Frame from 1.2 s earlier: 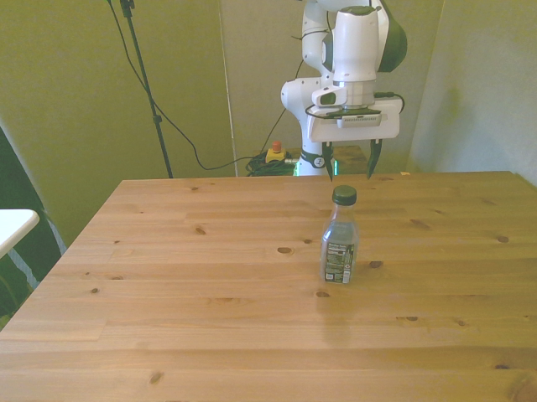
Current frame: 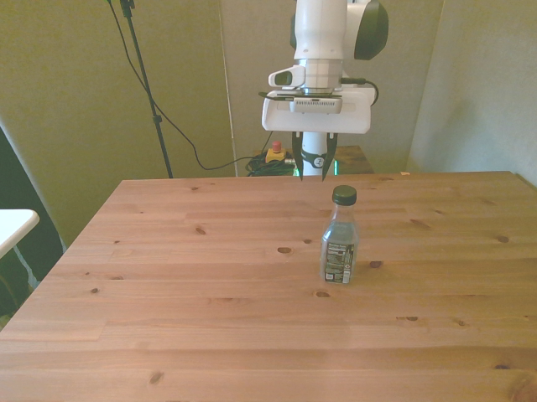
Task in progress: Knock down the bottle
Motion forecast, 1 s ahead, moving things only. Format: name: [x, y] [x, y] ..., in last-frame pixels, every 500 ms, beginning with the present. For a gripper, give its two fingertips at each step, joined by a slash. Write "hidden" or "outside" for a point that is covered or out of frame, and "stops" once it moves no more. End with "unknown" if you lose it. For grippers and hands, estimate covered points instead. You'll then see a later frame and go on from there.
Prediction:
clear plastic bottle with dark cap: [340, 240] [340, 240] [341, 252]
gripper: [301, 175]/[323, 177] [324, 187]/[330, 188] [348, 221]/[348, 221]

